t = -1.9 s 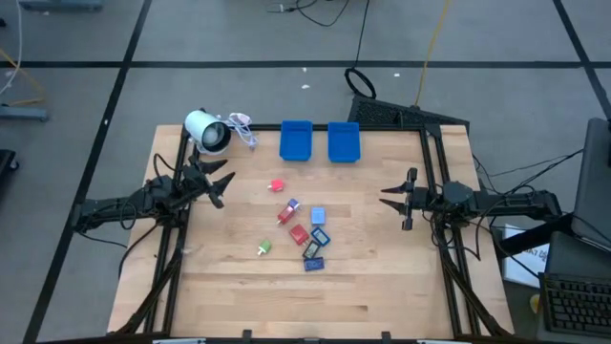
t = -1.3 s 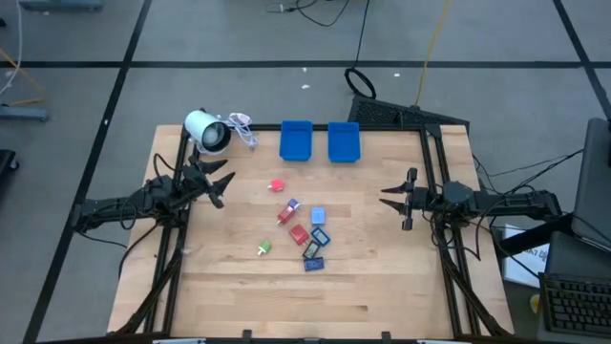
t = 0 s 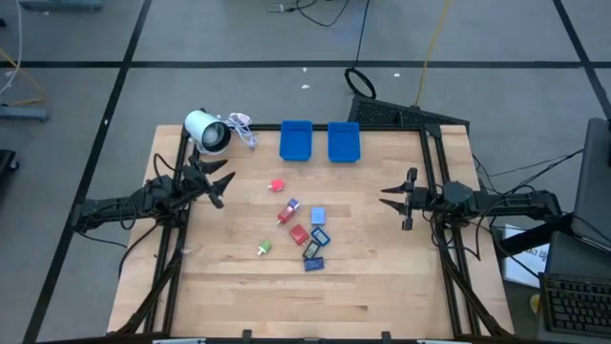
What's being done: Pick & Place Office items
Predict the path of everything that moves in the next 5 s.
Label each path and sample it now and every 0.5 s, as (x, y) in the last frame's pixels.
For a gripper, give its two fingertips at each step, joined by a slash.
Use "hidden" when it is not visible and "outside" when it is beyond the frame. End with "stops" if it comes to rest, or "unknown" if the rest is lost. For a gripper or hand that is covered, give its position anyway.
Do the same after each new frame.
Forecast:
robot's right gripper: (379, 202)/(380, 195) (379, 202)/(380, 195) (379, 202)/(380, 195) (379, 202)/(380, 195) (379, 201)/(380, 194) (407, 191)/(404, 185) (387, 178)/(386, 174) (369, 180)/(369, 176) (338, 197)/(338, 192) (314, 264)/(310, 255) (295, 232)/(299, 219)

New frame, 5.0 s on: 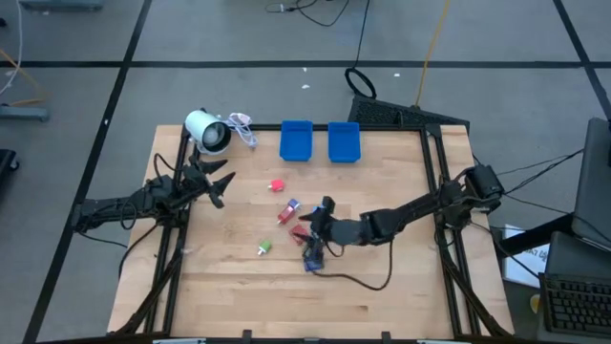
light blue charger: (318, 216) hidden hidden (322, 208) (324, 206) (324, 207) (324, 207) (324, 207) (324, 206) (325, 204) (321, 198)
robot's right gripper: (295, 232)/(299, 219) (306, 224)/(314, 209) (320, 219)/(327, 205) (328, 210)/(337, 197) (335, 206)/(344, 193) (322, 215)/(332, 203) (321, 214)/(331, 202) (323, 220)/(332, 208) (322, 212)/(331, 201) (323, 210)/(329, 201) (319, 206)/(325, 195)

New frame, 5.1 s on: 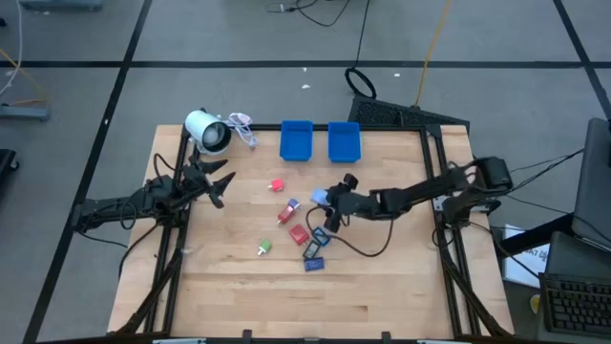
light blue charger: (321, 197) (321, 186) (318, 183) (314, 183) (313, 183) (312, 183) (312, 183) (312, 183) (312, 184) (310, 182) (298, 168)
robot's left gripper: (228, 161)/(236, 172) (228, 160)/(235, 172) (235, 171)/(235, 176) (249, 182)/(248, 186) (270, 175)/(274, 184) (298, 176)/(304, 187) (307, 176)/(315, 188) (309, 180)/(314, 187) (309, 179)/(313, 186) (310, 180)/(313, 186) (302, 161)/(305, 169)
robot's right gripper: (319, 203)/(324, 192) (318, 191)/(323, 178) (316, 190)/(321, 177) (312, 189)/(316, 176) (311, 189)/(315, 175) (311, 189)/(315, 175) (311, 190)/(315, 177) stops

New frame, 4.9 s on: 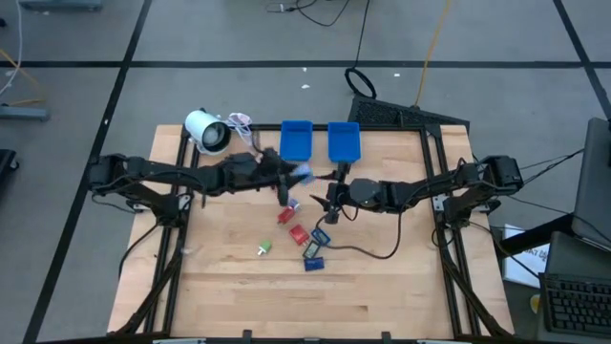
light blue charger: (302, 173) (281, 149) (285, 140) (292, 137) (294, 139) (293, 143) stops
robot's left gripper: (305, 166)/(308, 173) (282, 142)/(288, 148) (288, 135)/(294, 140) (294, 132)/(299, 136) (294, 134)/(301, 138) (292, 133)/(302, 139) (283, 130)/(291, 138) (254, 141)/(261, 148) (246, 152)/(250, 160) (237, 149)/(241, 156) (229, 150)/(232, 157)
robot's right gripper: (310, 194)/(315, 178) (307, 198)/(310, 183) (309, 193)/(310, 180) (321, 181)/(323, 170) (323, 181)/(326, 170) (323, 181)/(326, 170) (323, 181)/(326, 170) (323, 181)/(326, 170) (323, 177)/(326, 166) (324, 170)/(328, 159) (334, 151)/(339, 140)

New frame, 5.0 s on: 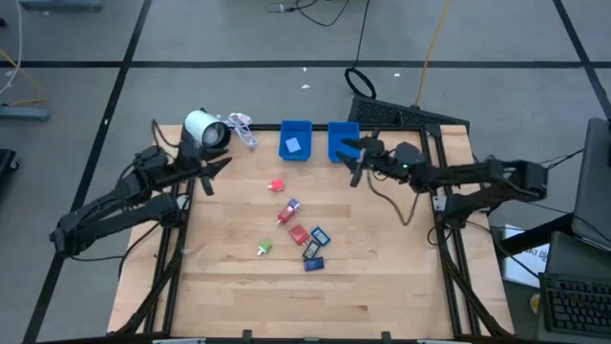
small pink charger: (277, 185) (277, 185) (277, 185) (278, 185) (281, 181) (284, 177) stops
dark red charger: (285, 215) (285, 215) (285, 215) (285, 215) (285, 215) (285, 215) (285, 215) (285, 215) (284, 215) (287, 214) (304, 205)
robot's left gripper: (229, 150)/(232, 157) (217, 161)/(219, 166) (249, 185)/(248, 189) (273, 194)/(277, 200) (275, 186)/(283, 201) (273, 181)/(281, 196) (280, 201)/(288, 213) (277, 208)/(287, 219) (278, 207)/(287, 218) (282, 210)/(287, 216) (302, 202)/(305, 209)
robot's right gripper: (334, 151)/(339, 140) (369, 169)/(371, 157) (361, 204)/(360, 192) (355, 213)/(354, 201) stops

